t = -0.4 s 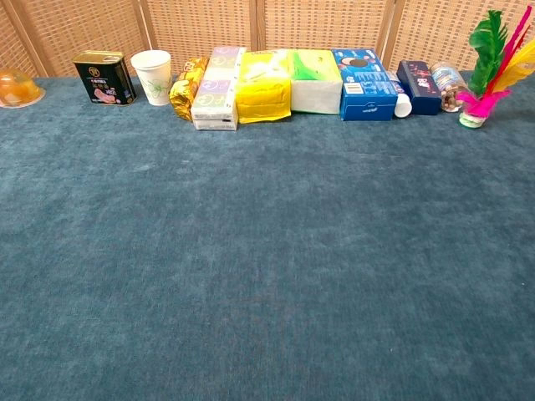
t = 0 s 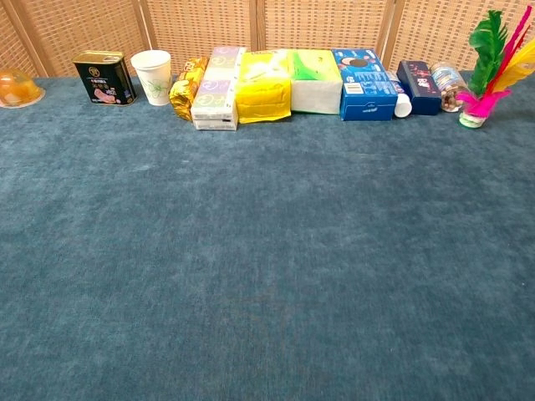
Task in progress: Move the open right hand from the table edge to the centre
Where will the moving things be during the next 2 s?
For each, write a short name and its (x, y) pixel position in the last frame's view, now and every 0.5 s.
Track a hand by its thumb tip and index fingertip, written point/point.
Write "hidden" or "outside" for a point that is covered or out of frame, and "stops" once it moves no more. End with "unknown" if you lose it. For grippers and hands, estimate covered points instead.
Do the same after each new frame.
five-fingered robot hand: outside outside (467, 109)/(386, 53) (287, 281)/(211, 176) (176, 368)/(120, 243)

